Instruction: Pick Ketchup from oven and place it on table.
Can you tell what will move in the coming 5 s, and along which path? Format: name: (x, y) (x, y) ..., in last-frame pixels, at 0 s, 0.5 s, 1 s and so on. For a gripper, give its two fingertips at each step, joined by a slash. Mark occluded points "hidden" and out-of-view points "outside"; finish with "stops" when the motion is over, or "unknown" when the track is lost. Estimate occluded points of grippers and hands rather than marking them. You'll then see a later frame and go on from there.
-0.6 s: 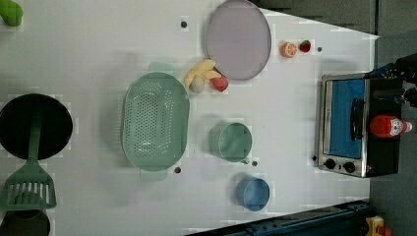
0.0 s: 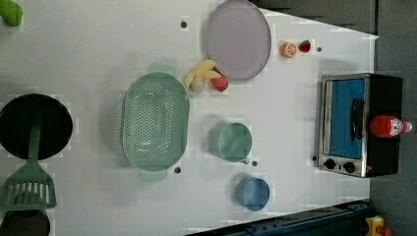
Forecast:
red ketchup bottle: (389, 126) (389, 126) (389, 126) (389, 126) (389, 125) (390, 123) (395, 126) (407, 105) (394, 90) (332, 105) (297, 120)
robot gripper: outside outside outside outside (397, 108)/(396, 141) (398, 111)/(397, 136) (401, 112)/(399, 136) outside outside (321, 91)/(341, 111) (287, 108)/(305, 126)

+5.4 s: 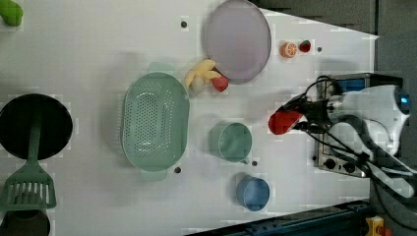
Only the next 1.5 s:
red ketchup bottle: (286, 121) (277, 128) (274, 131) (274, 131)

